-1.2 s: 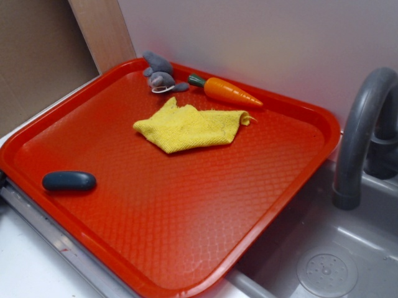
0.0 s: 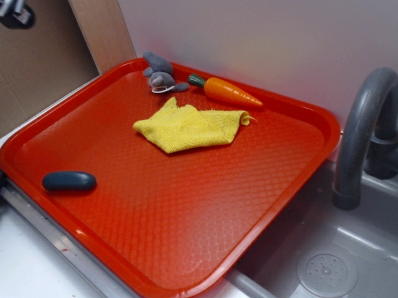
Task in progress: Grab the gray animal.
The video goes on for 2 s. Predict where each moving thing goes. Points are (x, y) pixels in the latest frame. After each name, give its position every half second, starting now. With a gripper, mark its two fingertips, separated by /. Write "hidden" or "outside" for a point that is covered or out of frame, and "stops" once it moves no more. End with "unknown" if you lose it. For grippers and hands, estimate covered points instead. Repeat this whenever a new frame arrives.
robot's right gripper: outside/(14, 12) (69, 42)/(93, 37) (117, 68)/(138, 60) (131, 68)/(153, 58) (143, 71)/(162, 63)

